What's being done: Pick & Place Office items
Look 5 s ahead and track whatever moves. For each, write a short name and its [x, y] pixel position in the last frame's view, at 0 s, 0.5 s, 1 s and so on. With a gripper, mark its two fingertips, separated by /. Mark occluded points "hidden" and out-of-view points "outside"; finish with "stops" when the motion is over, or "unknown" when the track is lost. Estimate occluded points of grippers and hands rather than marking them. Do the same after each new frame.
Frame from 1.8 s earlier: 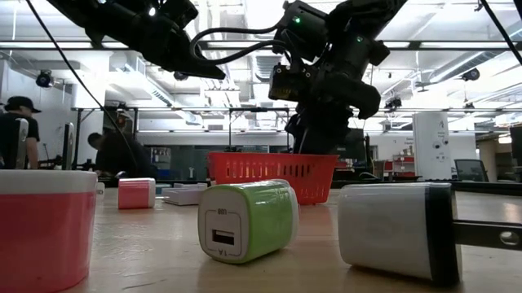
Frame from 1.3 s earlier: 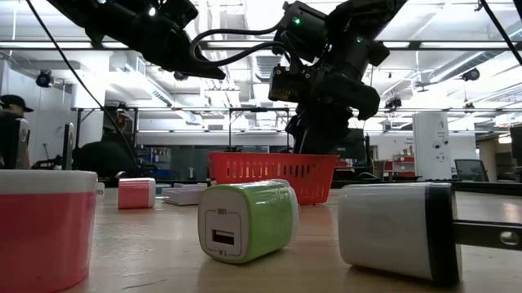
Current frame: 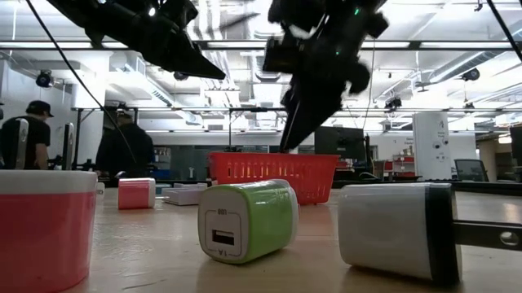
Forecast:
robot's left gripper: [225, 77]/[221, 75] [225, 77]/[221, 76] [223, 77]/[217, 73] [188, 54]/[179, 45] [178, 64]/[167, 56] [180, 90]/[172, 83] [186, 106]/[184, 102] [195, 126]/[199, 124] [198, 155]/[205, 156] [196, 172]/[205, 175] [188, 186]/[197, 191]
robot's right gripper: [290, 146]/[285, 148] [344, 85]/[325, 100] [361, 35]/[331, 60] outside outside outside outside/[407, 2] outside/[406, 10] [443, 17]/[410, 31] [443, 22]/[410, 33] [446, 23]/[412, 34]

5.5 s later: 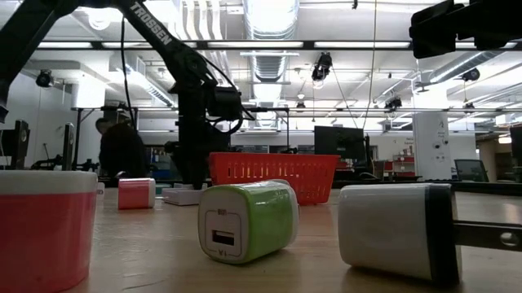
white charger: [194, 190] [195, 189] [196, 187] [203, 174] [230, 154] [256, 134] [263, 128] [270, 122] [275, 127] [276, 139] hidden
robot's left gripper: [188, 188]/[196, 192] [191, 188]/[195, 191] [194, 183]/[198, 185] [204, 174]/[209, 176] [227, 145]/[231, 147] [256, 132]/[261, 132] [273, 116]/[277, 115] [275, 106]/[279, 105] [274, 128]/[278, 126] [277, 148]/[281, 147] [272, 164]/[276, 163]

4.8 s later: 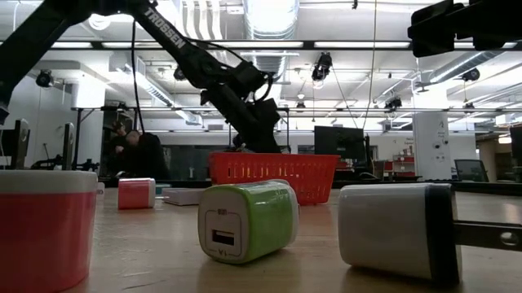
robot's left gripper: [276, 159]/[280, 158] [269, 170]/[273, 169] [269, 170]/[273, 170] [267, 172]/[274, 171] [278, 158]/[285, 156] [286, 115]/[292, 113] [255, 78]/[258, 73] [219, 65]/[217, 58] [211, 70]/[207, 64] stops
robot's right gripper: [443, 25]/[410, 35] [443, 25]/[410, 35] [443, 25]/[410, 35] [443, 25]/[410, 35] [443, 26]/[410, 36] [444, 30]/[411, 39] [441, 16]/[409, 26] outside/[409, 9] [432, 2]/[401, 18] [340, 82]/[335, 87] [319, 110]/[322, 112]

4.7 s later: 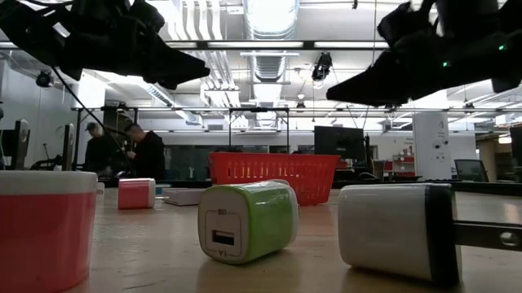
robot's right gripper: [327, 95]/[325, 98] [317, 118]/[321, 119] [314, 141]/[321, 141] [318, 157]/[327, 157] [320, 165]/[330, 166] [313, 164]/[323, 164] [305, 165]/[314, 166] [301, 173]/[310, 172] [304, 178]/[312, 178] stops

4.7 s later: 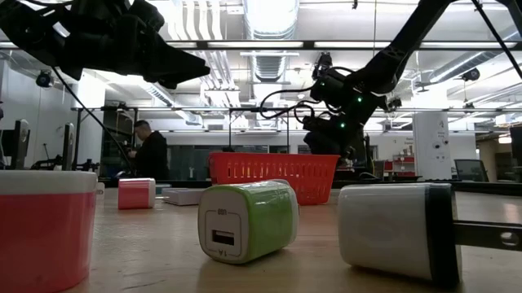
robot's right gripper: [307, 179]/[314, 178] [308, 179]/[314, 179] [312, 182]/[318, 182] [309, 191]/[315, 190] [309, 188]/[311, 187] [310, 189]/[312, 188] [310, 190]/[311, 189] [305, 191]/[305, 190] [302, 191]/[302, 190] [286, 184]/[286, 183] [275, 175]/[275, 174]

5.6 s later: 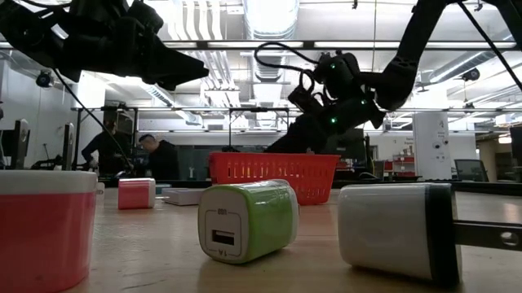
blue and white charger: hidden hidden hidden [281, 120] [285, 127] [282, 144] [276, 155] [285, 160] hidden hidden hidden
robot's right gripper: [264, 152]/[265, 151] [264, 123]/[264, 124] [267, 119]/[265, 120] [279, 107]/[272, 112] [282, 117]/[274, 121] [278, 136]/[270, 141] [273, 150]/[265, 154] [286, 160]/[278, 163] [297, 172]/[288, 174] [296, 173]/[287, 175] [300, 170]/[283, 176]

